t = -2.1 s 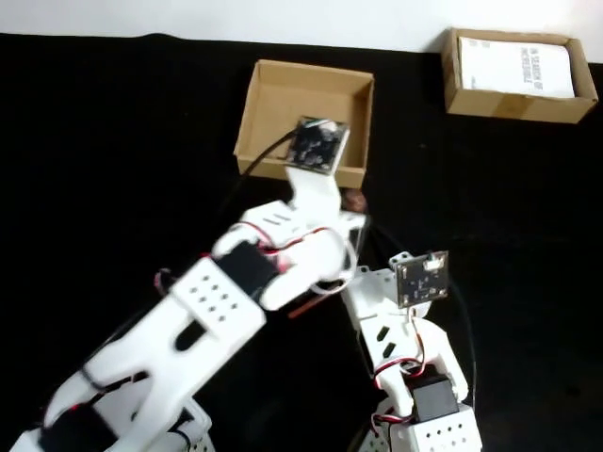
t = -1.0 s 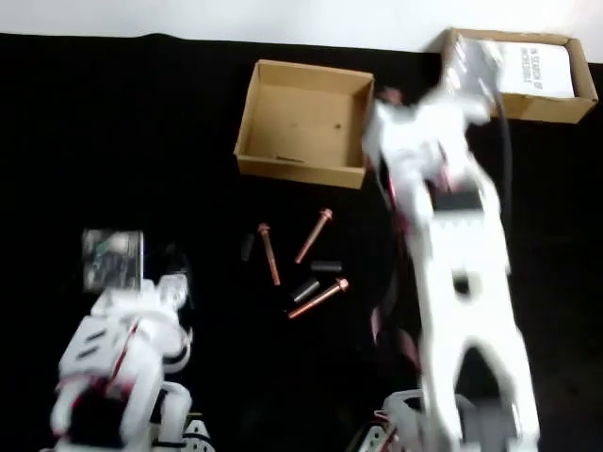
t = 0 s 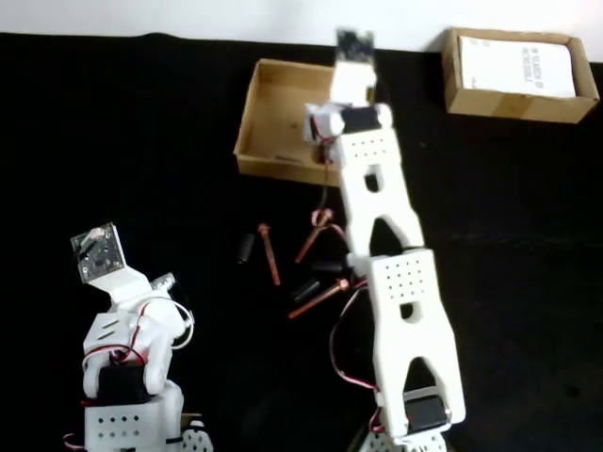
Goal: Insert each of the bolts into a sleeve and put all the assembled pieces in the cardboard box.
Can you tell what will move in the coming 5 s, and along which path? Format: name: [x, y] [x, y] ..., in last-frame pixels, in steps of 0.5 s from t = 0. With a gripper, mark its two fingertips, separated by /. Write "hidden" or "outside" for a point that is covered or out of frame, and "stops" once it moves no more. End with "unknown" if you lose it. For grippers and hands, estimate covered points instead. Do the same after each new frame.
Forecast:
left gripper: [149, 282]/[158, 278] [149, 282]/[158, 278] [132, 290]/[141, 285] [138, 301]/[147, 298] [136, 301]/[145, 298] [135, 301]/[144, 298] [135, 301]/[144, 298] [136, 296]/[157, 288] [155, 278]/[188, 273] [179, 260]/[214, 259] [222, 245]/[255, 246]
right gripper: [330, 132]/[353, 132] [305, 145]/[336, 144] [245, 207]/[277, 205] [243, 241]/[269, 239] [236, 250]/[262, 249] [236, 250]/[255, 250] [233, 237]/[249, 237] [250, 192]/[267, 193] [304, 190]/[324, 193] [373, 249]/[393, 254] [415, 269]/[436, 276]

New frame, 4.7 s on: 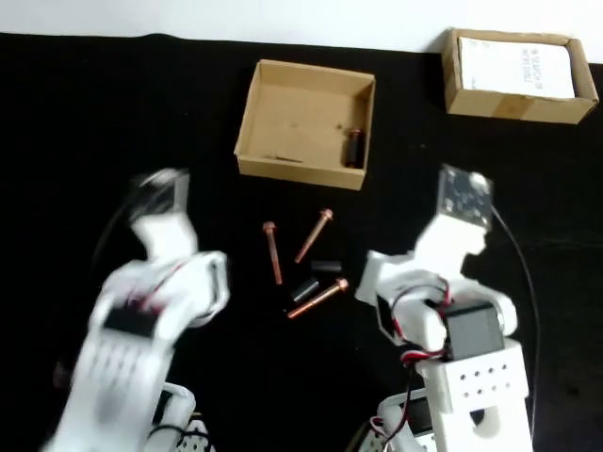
copper bolt: [273, 252] [273, 252] [282, 251] [280, 251] [279, 251] [271, 224] [262, 221] [295, 200] [333, 182] [356, 186] [364, 190]
black sleeve: hidden hidden hidden hidden hidden [402, 260] [383, 256] [366, 244] stops
left gripper: [188, 252]/[224, 254] [245, 240]/[275, 241] [258, 235]/[286, 233] [264, 235]/[285, 233] [270, 234]/[284, 233] [265, 205]/[277, 205] [259, 193]/[273, 196] [292, 171]/[309, 179] [328, 157]/[347, 167] [352, 163]/[372, 173] [359, 169]/[379, 179]
right gripper: [400, 273]/[421, 279] [425, 266]/[446, 274] [425, 272]/[446, 279] [425, 272]/[445, 279] [424, 272]/[445, 279] [405, 264]/[426, 269] [373, 256]/[394, 254] [355, 244]/[378, 240] [352, 238]/[375, 234] stops

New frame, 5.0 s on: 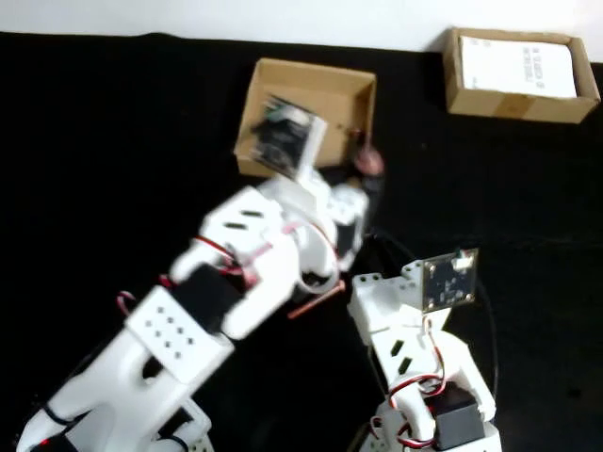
copper bolt: [364, 190] [367, 209] [361, 231] [369, 195] [350, 137] hidden hidden hidden [318, 146] stops
black sleeve: [365, 239] [365, 239] [362, 237] [370, 191] hidden hidden hidden hidden [318, 149] stops
left gripper: [359, 169]/[379, 179] [363, 189]/[382, 199] [344, 222]/[376, 238] [276, 251]/[297, 262] [194, 263]/[204, 266] [160, 270]/[171, 270] [151, 281]/[160, 278] [149, 283]/[158, 280] stops
right gripper: [353, 239]/[376, 234] [353, 239]/[376, 234] [351, 238]/[374, 234] [360, 192]/[382, 189] [343, 128]/[363, 130] [322, 115]/[342, 117] [311, 130]/[336, 129] [300, 136]/[333, 140] [320, 238]/[338, 220] [325, 270]/[334, 246] [324, 277]/[328, 254]

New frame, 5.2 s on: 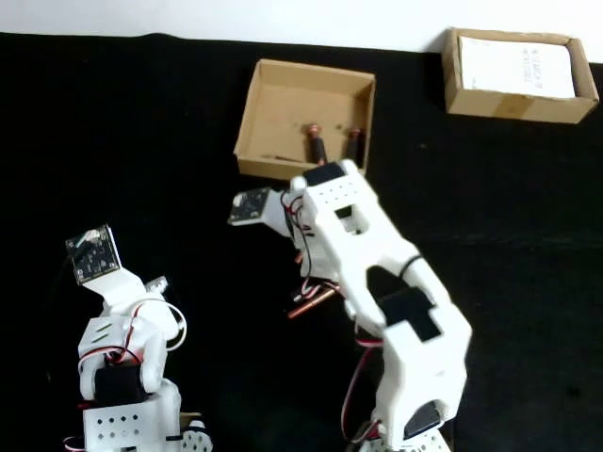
copper bolt: [314, 235] [314, 235] [314, 235] [314, 235] [314, 235] [314, 235] [314, 235] [314, 235] [317, 234] [315, 226] [323, 174]
black sleeve: hidden hidden hidden hidden hidden hidden [436, 266] [450, 268] [459, 270] [459, 268] [446, 261]
left gripper: [145, 284]/[154, 281] [145, 284]/[154, 281] [143, 285]/[153, 282] [143, 285]/[153, 282] [154, 285]/[164, 282] [170, 260]/[187, 261] [257, 241]/[277, 246] [291, 230]/[313, 238] [316, 220]/[334, 228] [316, 211]/[326, 217] [325, 155]/[337, 161]
right gripper: [323, 279]/[327, 257] [320, 275]/[323, 260] [318, 247]/[322, 232] [342, 221]/[354, 209] [371, 237]/[392, 233] [411, 281]/[432, 279] [426, 266]/[448, 267] [440, 267]/[461, 271] [449, 268]/[469, 273] [449, 266]/[470, 271] [435, 260]/[457, 261]

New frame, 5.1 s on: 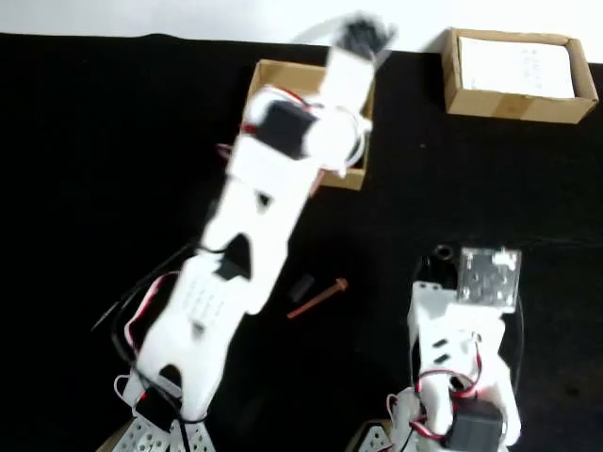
copper bolt: [326, 162] [363, 151] [378, 182] [396, 190] [403, 186] [403, 185] [401, 189] [396, 217] [388, 219] [389, 135] hidden
black sleeve: [443, 259] [438, 262] [409, 243] [397, 236] [396, 236] [395, 236] [395, 237] [394, 237] [389, 218] [391, 131] hidden
left gripper: [328, 141]/[340, 148] [360, 127]/[378, 137] [376, 161]/[394, 172] [395, 170]/[413, 181] [403, 165]/[422, 175] [403, 163]/[421, 173] [401, 168]/[420, 177] [392, 202]/[413, 214] [354, 231]/[384, 251] [249, 244]/[261, 251] [208, 272]/[219, 274]
right gripper: [432, 258]/[454, 259] [427, 261]/[449, 262] [397, 242]/[420, 241] [385, 235]/[408, 233] [385, 236]/[408, 234] [384, 236]/[407, 234] [383, 237]/[406, 234] [383, 237]/[405, 234] [379, 218]/[402, 215] [381, 131]/[403, 130] [352, 123]/[371, 122]

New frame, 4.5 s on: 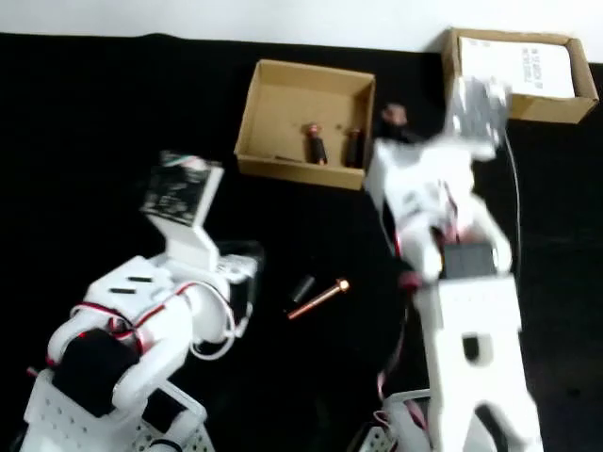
copper bolt: [389, 135] hidden hidden hidden [292, 141] stops
black sleeve: [391, 131] hidden hidden hidden [300, 151] hidden [299, 152] stops
left gripper: [249, 244]/[261, 251] [208, 272]/[219, 274] [183, 295]/[193, 293] [179, 290]/[189, 289] [179, 292]/[189, 290] [177, 291]/[188, 289] [176, 291]/[187, 289] [176, 291]/[187, 289] [176, 289]/[187, 287] [178, 277]/[192, 276] [179, 266]/[196, 266]
right gripper: [381, 131]/[403, 130] [352, 123]/[371, 122] [328, 128]/[348, 127] [313, 130]/[343, 128] [314, 160]/[345, 161] [299, 199]/[330, 202] [293, 254]/[322, 255] [287, 283]/[311, 286] [300, 283]/[317, 286] [347, 263]/[366, 268] [394, 243]/[414, 250]

